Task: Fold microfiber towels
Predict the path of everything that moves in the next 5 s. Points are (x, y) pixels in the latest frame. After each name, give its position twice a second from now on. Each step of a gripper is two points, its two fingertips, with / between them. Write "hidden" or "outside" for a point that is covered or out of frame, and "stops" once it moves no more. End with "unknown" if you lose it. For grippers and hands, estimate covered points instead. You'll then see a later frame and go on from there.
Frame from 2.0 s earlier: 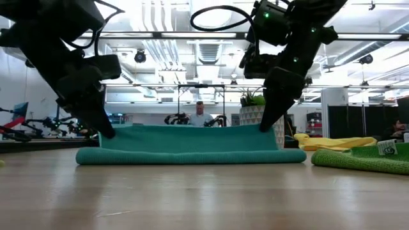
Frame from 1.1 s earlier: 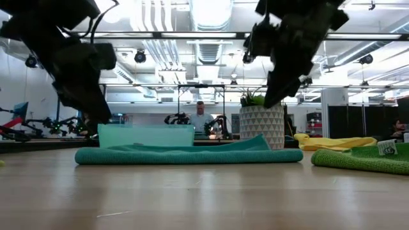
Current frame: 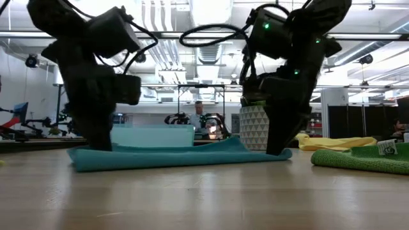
teal microfiber towel: (179, 155) (179, 156) (179, 156) (164, 158) (111, 162) (99, 162) (108, 164) (141, 165) (166, 163) stops
robot's left gripper: (106, 156)/(106, 155) (141, 107)/(141, 107) (231, 122)/(231, 122) (217, 153)/(217, 153) (159, 153)/(159, 153) (146, 125)/(146, 125) (149, 160)/(149, 160) (200, 144)/(200, 144) (164, 83)/(164, 83) (99, 67)/(99, 67) (109, 127)/(88, 127)
robot's right gripper: (268, 157)/(269, 158) (260, 115)/(260, 117) (276, 58)/(276, 61) (286, 47)/(287, 50) (282, 60)/(282, 61) (274, 60)/(274, 62) (275, 57)/(276, 59) (284, 47)/(284, 50) (278, 41)/(271, 50) (252, 109)/(239, 116) (244, 85)/(239, 93)

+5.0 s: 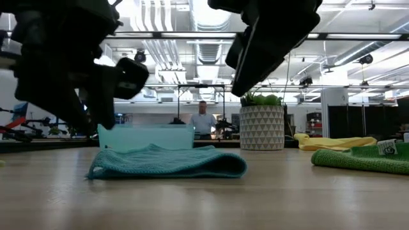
teal microfiber towel: (166, 163) (170, 163) (173, 164) (174, 164) (174, 164) (174, 164) (173, 163) (175, 161) (184, 154) (193, 147) (204, 153)
robot's left gripper: (109, 127)/(88, 127) (104, 163)/(79, 167) (93, 222)/(71, 229) (87, 223)/(87, 223) (91, 217)/(91, 217) (92, 217)/(92, 217) (99, 208)/(99, 208) (110, 173)/(110, 173) (119, 99)/(119, 99) (134, 104)/(134, 104) (112, 146)/(110, 145)
robot's right gripper: (244, 85)/(239, 93) (252, 92)/(249, 98) (252, 93)/(249, 98) (241, 95)/(232, 101) (254, 144)/(231, 138) (253, 149)/(231, 141) (246, 188)/(224, 178) (242, 158)/(241, 158) (252, 70)/(252, 70) (263, 121)/(262, 121) (282, 161)/(277, 162)

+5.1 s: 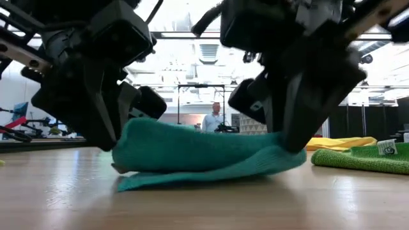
teal microfiber towel: (206, 155) (214, 170) (226, 170) (229, 171) (224, 170) (216, 168) (203, 167) (209, 168) (212, 164) (224, 152) (209, 141)
robot's left gripper: (117, 145)/(110, 143) (160, 141)/(145, 136) (162, 143)/(150, 136) (163, 110)/(143, 97) (163, 190)/(141, 198) outside (126, 174)/(126, 174) (128, 146)/(128, 146) (106, 115)/(106, 115) (151, 106)/(151, 106) (146, 90)/(146, 90)
robot's right gripper: (290, 148)/(280, 151) (248, 112)/(239, 118) (267, 152)/(262, 153) (279, 132)/(270, 135) (280, 176)/(274, 176) (280, 175)/(273, 175) (278, 120)/(270, 124) (280, 91)/(266, 102) (326, 40)/(297, 62) (326, 71)/(299, 85) (287, 60)/(270, 77)

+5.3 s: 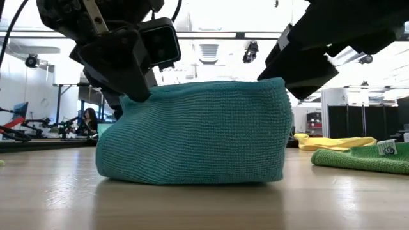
teal microfiber towel: (199, 134) (208, 133) (213, 128) (208, 122) (202, 124) (197, 125) (191, 127) (190, 131) (192, 136) (194, 137) (197, 124)
robot's left gripper: (148, 100)/(148, 100) (175, 91)/(175, 91) (179, 85)/(179, 85) (155, 58)/(154, 57) (185, 74)/(173, 33) (209, 66)/(205, 26) (181, 86)/(175, 49) (172, 97)/(170, 70) (151, 100)/(145, 82) (161, 111)/(159, 101) (145, 95)/(145, 95)
robot's right gripper: (289, 48)/(262, 83) (286, 74)/(257, 103) (276, 110)/(270, 116) (276, 112)/(276, 112) (274, 121)/(274, 121) (265, 120)/(265, 120) (249, 124)/(249, 124) (247, 129)/(247, 129) (250, 136)/(250, 136) (253, 136)/(253, 136) (262, 137)/(262, 137)

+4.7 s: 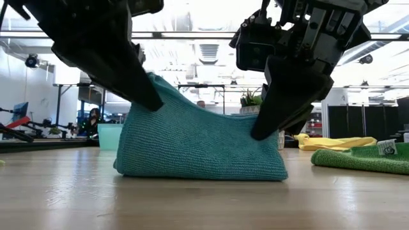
teal microfiber towel: (195, 137) (198, 115) (197, 121) (197, 128) (197, 131) (202, 118) (219, 106) (248, 122) (249, 134) (237, 139) (238, 144)
robot's left gripper: (157, 107)/(155, 103) (145, 64)/(145, 64) (142, 79)/(142, 79) (153, 104)/(153, 104) (158, 114)/(158, 114) (153, 100)/(153, 100) (113, 39)/(113, 38) (122, 58)/(122, 58) (133, 89)/(133, 89) (140, 107)/(140, 107) (146, 141)/(146, 141)
robot's right gripper: (256, 138)/(256, 138) (273, 114)/(273, 114) (256, 87)/(256, 87) (240, 105)/(240, 105) (233, 111)/(233, 111) (252, 99)/(252, 99) (318, 32)/(318, 32) (301, 43)/(301, 43) (265, 70)/(265, 70) (250, 90)/(250, 90) (248, 98)/(248, 98)

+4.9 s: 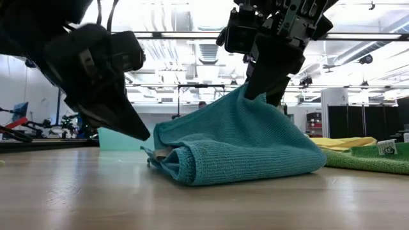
teal microfiber towel: (238, 144) (238, 144) (227, 141) (219, 141) (213, 146) (210, 144) (210, 139) (211, 135) (209, 134) (206, 134) (202, 138)
robot's left gripper: (146, 136)/(146, 136) (143, 160)/(143, 160) (144, 161)/(144, 161) (144, 161)/(144, 161) (144, 162)/(144, 162) (151, 131)/(151, 131) (166, 103)/(166, 103) (178, 107)/(185, 92) (173, 135)/(178, 128) (174, 122)/(174, 122) (169, 125)/(169, 125)
robot's right gripper: (249, 98)/(249, 98) (247, 98)/(247, 98) (232, 100)/(232, 100) (223, 110)/(223, 110) (214, 123)/(214, 123) (214, 121)/(214, 122) (224, 104)/(224, 104) (225, 100)/(225, 100) (223, 97)/(223, 97) (214, 95)/(214, 95) (212, 96)/(213, 103)

